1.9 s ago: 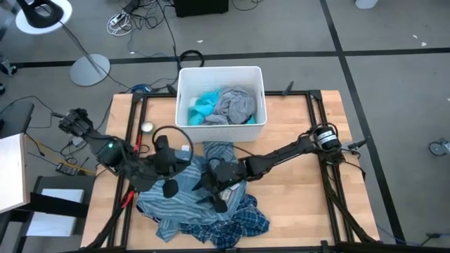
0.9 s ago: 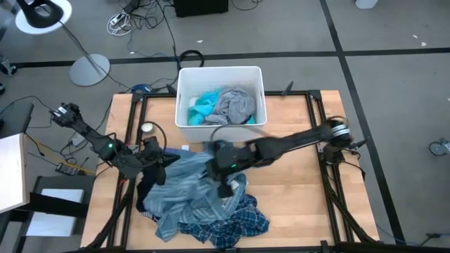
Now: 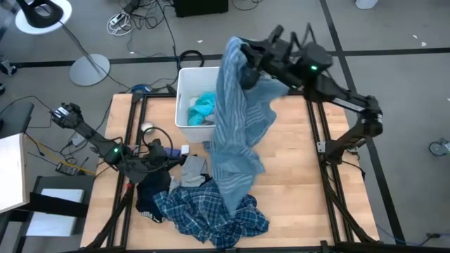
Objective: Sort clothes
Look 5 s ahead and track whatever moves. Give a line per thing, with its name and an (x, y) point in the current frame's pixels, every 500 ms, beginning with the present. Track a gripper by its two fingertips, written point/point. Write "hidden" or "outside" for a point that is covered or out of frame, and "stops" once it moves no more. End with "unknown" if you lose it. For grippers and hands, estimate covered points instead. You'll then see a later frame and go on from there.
light blue striped shirt: (239, 123) (236, 134) (234, 141) (234, 141) (233, 141) (233, 141) (230, 139) (228, 130) (231, 109) (235, 103) (236, 115)
purple sock: hidden hidden (235, 193) (235, 193) (235, 193) (235, 193) (231, 191) (225, 187) stops
robot's left gripper: (184, 159)/(184, 159) (186, 161)/(186, 161) (192, 160)/(192, 160) (196, 158)/(196, 158) (196, 160)/(196, 160) (198, 170)/(198, 170) (195, 177)/(195, 177) (193, 181)/(193, 181) (189, 178)/(189, 178) stops
robot's right gripper: (236, 39)/(236, 39) (217, 63)/(217, 62) (234, 96)/(236, 91) (260, 121)/(264, 111) (271, 154)/(276, 145) (243, 177)/(245, 167) (224, 174)/(225, 172) (218, 149)/(218, 149) (215, 81)/(216, 81) (237, 17)/(237, 17) (221, 78)/(221, 78)

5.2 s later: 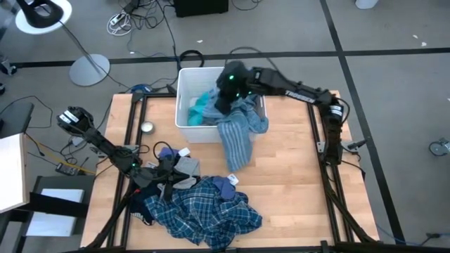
light blue striped shirt: (235, 123) (233, 115) (233, 111) (233, 111) (233, 110) (229, 105) stops
robot's right gripper: (218, 97)/(219, 95) (225, 99)/(229, 92) (251, 130)/(254, 122) (257, 158)/(261, 150) (237, 151)/(240, 147) (216, 124)/(216, 124) (224, 79)/(224, 79) (239, 90)/(239, 90) (268, 132)/(268, 132) (255, 170)/(255, 169) (235, 192)/(235, 185)

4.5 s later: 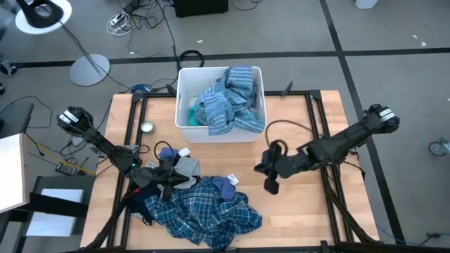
purple sock: (224, 186) (224, 185) (223, 184) (220, 172) (213, 146) (204, 103) (204, 108) stops
robot's left gripper: (189, 180)/(189, 180) (189, 180)/(189, 180) (189, 180)/(189, 180) (189, 180)/(189, 180) (190, 179)/(190, 179) (190, 179)/(190, 179) (190, 175)/(190, 178) (189, 178)/(190, 182) (184, 166)/(185, 170) (170, 156)/(173, 160) (171, 157)/(171, 157)
robot's right gripper: (255, 170)/(255, 169) (235, 192)/(235, 185) (227, 200)/(226, 192) (228, 185)/(228, 185) (218, 132)/(218, 132) (211, 91)/(211, 90) (218, 103)/(219, 102) (219, 97)/(223, 91) (241, 118)/(243, 109) (265, 149)/(268, 139) (276, 177)/(279, 167)

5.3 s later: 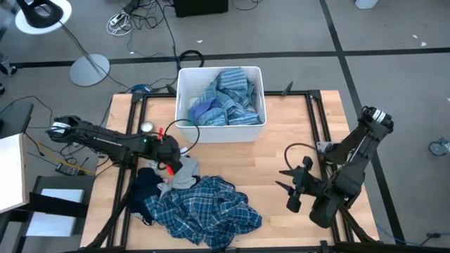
purple sock: hidden (189, 145) (193, 108) (192, 111) (192, 114) stops
black sock: (181, 161) (181, 161) (181, 161) (181, 161) (181, 161) (181, 161) (181, 161) (181, 161) (195, 157) (207, 123) (206, 105)
gray sock: (186, 172) (186, 172) (186, 172) (186, 172) (186, 172) (186, 172) (186, 172) (187, 172) (195, 171) (205, 164) (205, 164)
robot's left gripper: (173, 156)/(173, 156) (185, 145)/(185, 145) (193, 106)/(193, 107) (203, 96)/(205, 98) (188, 117)/(190, 121) (178, 146)/(180, 149) (175, 155)/(177, 157) (178, 160)/(179, 161) (194, 157)/(194, 157) (200, 108)/(200, 108) (201, 86)/(202, 88)
robot's right gripper: (276, 181)/(279, 172) (276, 182)/(279, 176) (266, 186)/(268, 181) (258, 187)/(259, 182) (258, 188)/(258, 183) (257, 186)/(257, 181) (255, 183)/(256, 178) stops

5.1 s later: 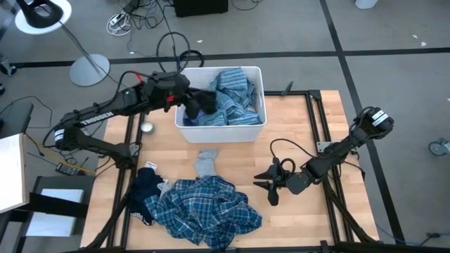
black sock: (206, 102) (198, 119) stops
gray sock: (205, 164) (205, 164) (205, 164) (209, 164) (218, 160) (220, 135) (203, 122) (191, 111) stops
robot's left gripper: (200, 90)/(201, 92) (203, 127)/(204, 132) (203, 151)/(205, 154) (208, 156)/(210, 160) (221, 158)/(221, 158) (220, 118)/(220, 118) (194, 86)/(195, 87) (194, 100)/(196, 104) (178, 140)/(180, 144) (168, 171)/(170, 174) (165, 180)/(168, 183)

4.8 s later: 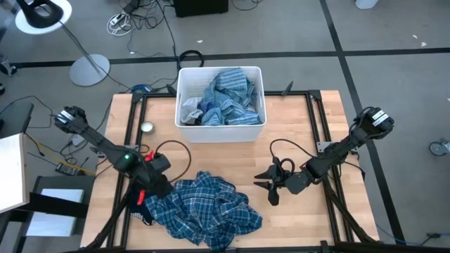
gray sock: (167, 189) (167, 189) (167, 189) (182, 173) (198, 158) (202, 114) (196, 109) stops
dark navy garment: (146, 195) (146, 195) (146, 195) (146, 195) (146, 195) (146, 195) (146, 195) (146, 195) (146, 197) (146, 199) (156, 190)
robot's left gripper: (166, 178)/(168, 181) (164, 182)/(166, 185) (165, 190)/(165, 191) (174, 191)/(174, 191) (192, 155)/(192, 155) (196, 80)/(196, 80) (188, 95)/(190, 99) (170, 141)/(172, 145) (159, 170)/(162, 173) (151, 180)/(154, 182) (165, 181)/(165, 181)

